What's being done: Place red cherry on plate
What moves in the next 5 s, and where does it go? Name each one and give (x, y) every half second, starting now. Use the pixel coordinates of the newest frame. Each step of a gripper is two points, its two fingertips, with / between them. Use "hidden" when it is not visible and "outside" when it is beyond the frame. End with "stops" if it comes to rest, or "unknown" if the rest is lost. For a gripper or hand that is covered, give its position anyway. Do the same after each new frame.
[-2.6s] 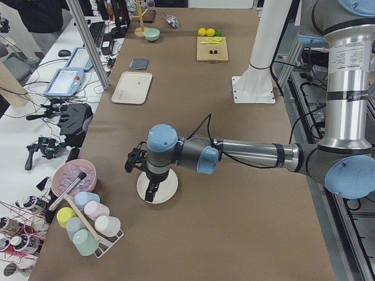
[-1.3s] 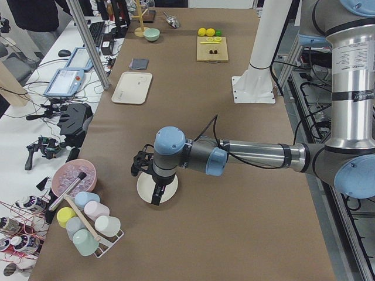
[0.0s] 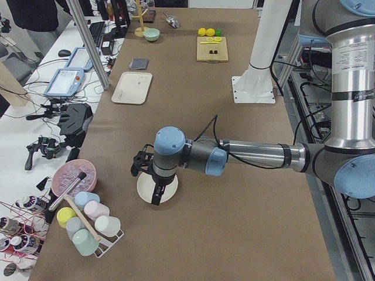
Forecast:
left gripper: (155, 205)/(156, 201) (153, 203)/(155, 199) (152, 200)/(153, 196) (150, 201)/(152, 197) (149, 207)/(151, 203) (149, 213)/(150, 209) (150, 215)/(151, 210) (152, 213)/(154, 209) (152, 212)/(154, 208) (150, 212)/(152, 208) (148, 212)/(150, 208)

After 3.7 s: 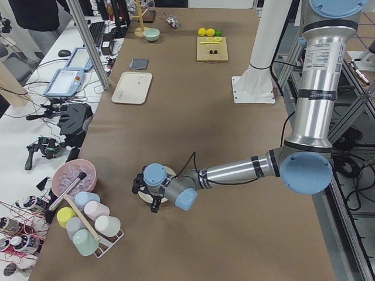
round cream plate: (157, 186) (157, 186) (157, 186) (156, 181) (148, 146) (150, 115) (166, 92) (175, 85) (181, 86) (186, 87) (186, 87)
left gripper: (154, 212)/(155, 208) (151, 212)/(153, 208) (149, 212)/(151, 208) (147, 207)/(149, 203) (143, 169)/(145, 166) (149, 135)/(150, 132) (169, 106)/(170, 104) (178, 98)/(179, 96) (181, 100)/(182, 98) (183, 102)/(184, 101) (167, 108)/(168, 106)

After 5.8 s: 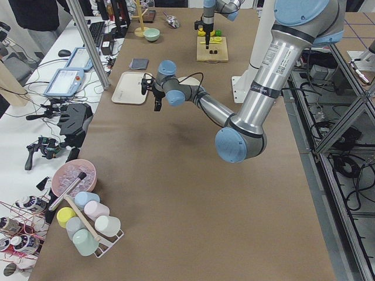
dark red cherry pair: (213, 52) (213, 52) (213, 52) (212, 51) (209, 49) (195, 60) (192, 71) (191, 84) (191, 87) stops
left gripper: (156, 111)/(158, 109) (157, 110)/(158, 108) (157, 109)/(159, 107) (157, 108)/(158, 106) (154, 109)/(156, 107) (144, 123)/(145, 120) (139, 131)/(140, 128) (135, 138)/(137, 135) (133, 144)/(134, 141) (127, 155)/(129, 152) (124, 174)/(126, 169)
right gripper: (207, 49)/(207, 47) (214, 52)/(214, 50) (215, 53)/(215, 51) (214, 52)/(215, 51) (212, 50)/(212, 49) (198, 61)/(198, 59) (194, 73)/(195, 71) (194, 85)/(194, 83) (188, 77)/(189, 76) (180, 57)/(180, 55) (173, 39)/(174, 37)

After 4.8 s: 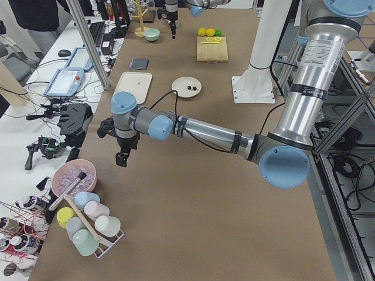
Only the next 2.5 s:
left gripper: (120, 166)/(122, 162) (128, 181)/(130, 177) (136, 196)/(138, 191) (143, 209)/(145, 204) stops

